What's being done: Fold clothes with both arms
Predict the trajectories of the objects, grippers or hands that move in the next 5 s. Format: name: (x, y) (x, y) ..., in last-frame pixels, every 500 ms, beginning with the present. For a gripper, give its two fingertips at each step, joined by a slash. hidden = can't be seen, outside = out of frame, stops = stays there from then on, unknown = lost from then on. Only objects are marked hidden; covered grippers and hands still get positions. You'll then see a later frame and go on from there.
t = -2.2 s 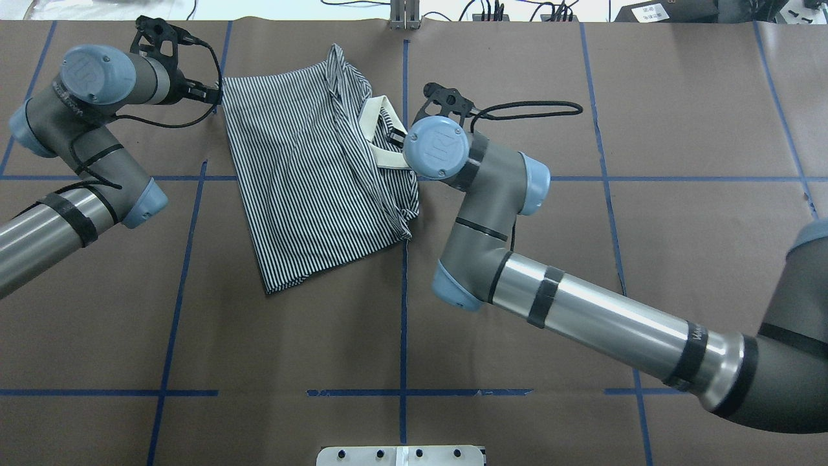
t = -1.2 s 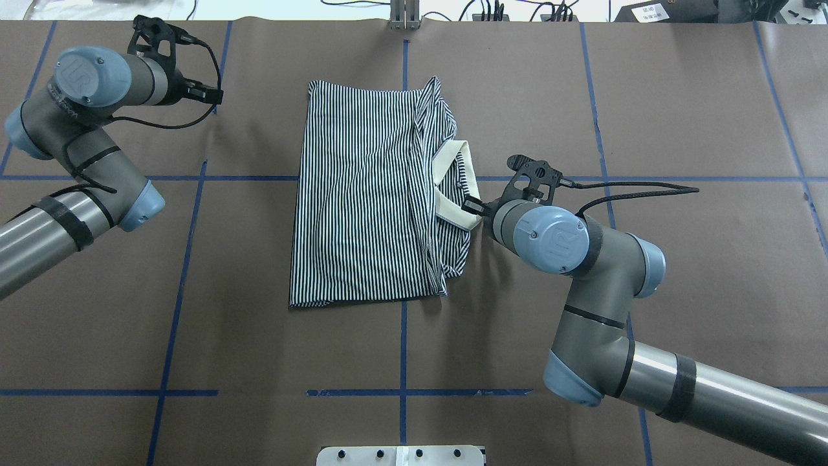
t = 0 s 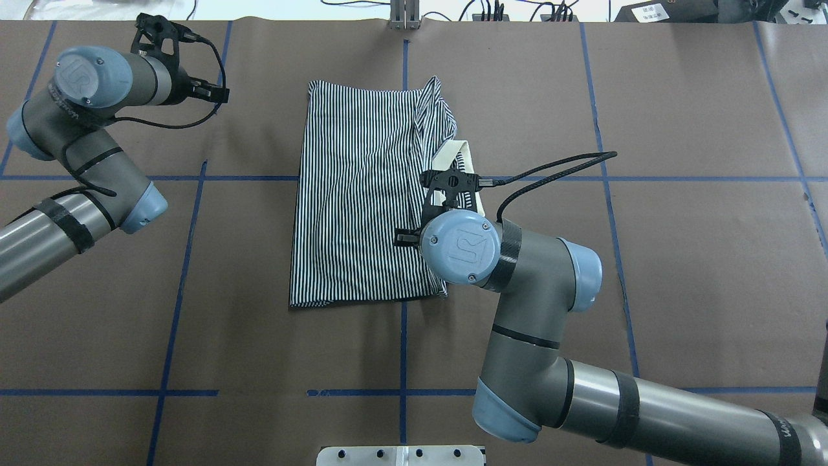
robot's right gripper: (413, 237)/(460, 242) (425, 251)/(445, 252) (437, 252)/(438, 252) (457, 255)/(458, 255) (472, 265)/(474, 265) (439, 262)/(462, 261) (424, 258)/(445, 258) (436, 262)/(453, 261) (442, 262)/(445, 262) (443, 260)/(443, 260) (475, 262)/(475, 262)

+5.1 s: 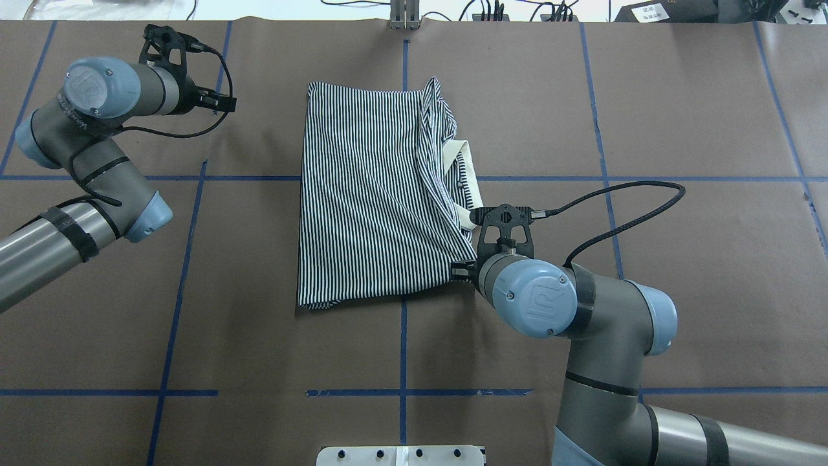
robot's left gripper: (190, 89)/(232, 102) (191, 90)/(233, 103) (203, 92)/(244, 103) (237, 145)/(278, 146) (276, 248)/(317, 240) (302, 298)/(327, 286) (306, 302)/(323, 293) (304, 305)/(323, 296) (315, 306)/(319, 305) stops
robot's right gripper: (480, 264)/(480, 264) (484, 268)/(490, 268) (458, 262)/(502, 261) (463, 260)/(512, 264) (465, 257)/(514, 264) (466, 255)/(514, 263) (466, 256)/(514, 263) (467, 256)/(515, 263) (467, 256)/(516, 263) (459, 255)/(506, 267) (443, 252)/(483, 271)

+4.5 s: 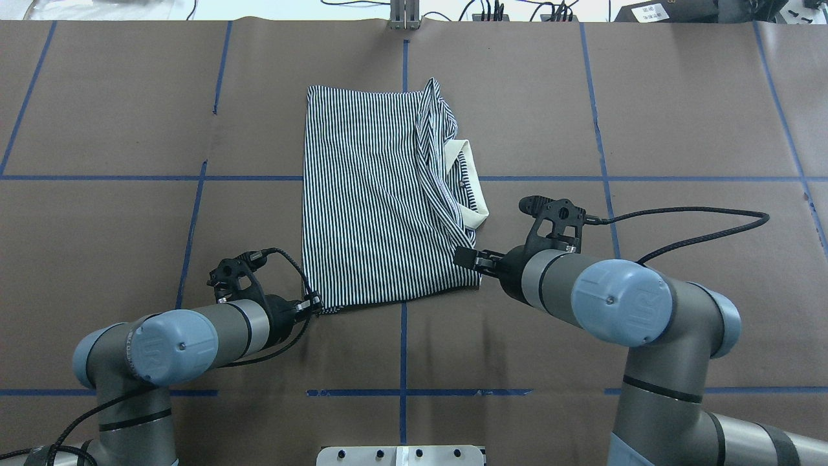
striped shirt with white collar: (386, 197) (386, 197) (386, 197) (386, 197) (386, 200) (386, 201) (386, 203) (387, 207) (394, 245) (401, 273) (403, 270)
robot's left gripper: (317, 306)/(318, 305) (318, 307)/(318, 306) (318, 307)/(319, 307) (319, 308)/(319, 308) (321, 313)/(322, 313) (321, 314)/(322, 313) (321, 314)/(322, 314) (322, 310)/(322, 309) (294, 330)/(295, 329) (313, 330)/(314, 329) (326, 279)/(327, 279)
robot's right gripper: (457, 255)/(504, 268) (444, 252)/(483, 271) (442, 254)/(479, 272) (441, 258)/(476, 275) (439, 264)/(475, 281) (437, 265)/(463, 278) (449, 270)/(452, 271) (453, 268)/(456, 269) (473, 306)/(476, 307) (471, 310)/(474, 312) (463, 258)/(466, 260)

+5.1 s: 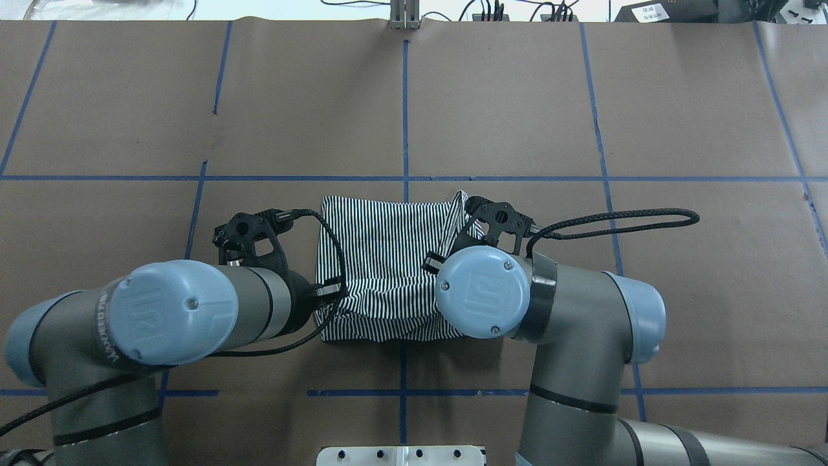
striped shirt with white collar: (404, 269) (404, 265) (405, 261) (405, 258) stops
robot's left gripper: (326, 272)/(327, 271) (323, 235)/(324, 234) (321, 219)/(321, 219) (321, 217)/(322, 217) (311, 209)/(327, 207) (269, 186)/(315, 189) (264, 186)/(311, 189) (264, 187)/(311, 190) (265, 189)/(312, 192) (266, 190)/(313, 193) (290, 216)/(336, 216)
robot's right gripper: (462, 253)/(464, 254) (451, 227)/(453, 228) (453, 221)/(456, 222) (451, 221)/(454, 222) (438, 214)/(458, 222) (405, 219)/(451, 233) (399, 249)/(446, 252) (404, 251)/(451, 252) (409, 205)/(454, 207) (451, 150)/(495, 151) (466, 127)/(512, 128)

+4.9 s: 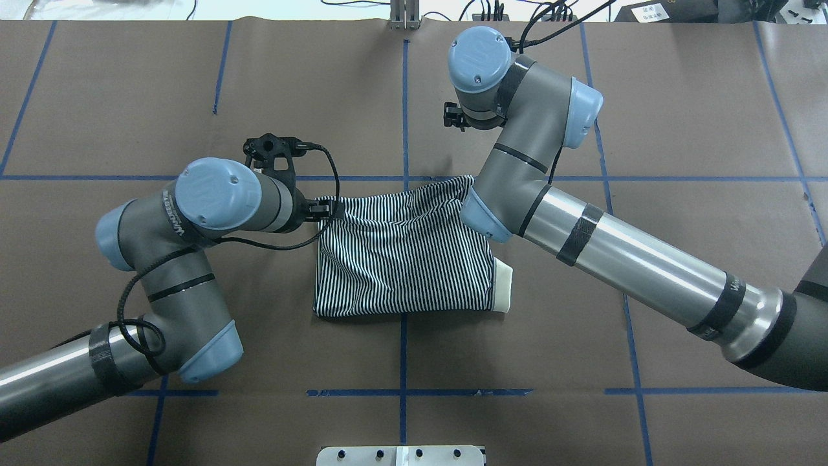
robot's left gripper: (285, 212)/(332, 211) (309, 231)/(354, 231) (315, 226)/(360, 225) (301, 194)/(345, 192) (279, 146)/(324, 150) (271, 133)/(315, 140) (271, 134)/(315, 140) (271, 134)/(315, 140) (271, 134)/(315, 139) (241, 143)/(289, 153) (118, 117)/(171, 142)
robot's right gripper: (467, 128)/(512, 129) (466, 127)/(511, 128) (465, 127)/(511, 128) (466, 128)/(511, 129) (449, 144)/(496, 147) (438, 181)/(468, 185) (455, 190)/(462, 191) (475, 178)/(476, 178) (473, 164)/(494, 167) (523, 127)/(571, 127) (700, 127)/(751, 117)

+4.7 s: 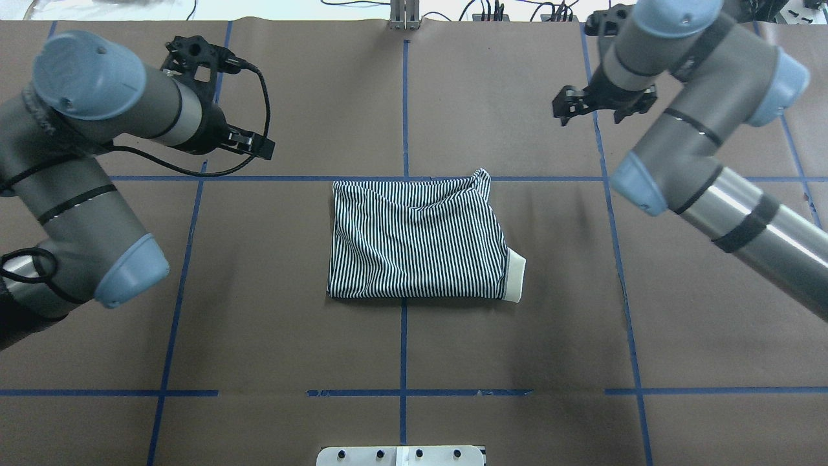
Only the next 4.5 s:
robot's left gripper: (214, 138)/(263, 152) (45, 100)/(99, 130) outside outside outside outside stops
robot's right gripper: (571, 122)/(621, 119) (771, 134)/(822, 119) outside outside outside outside stops

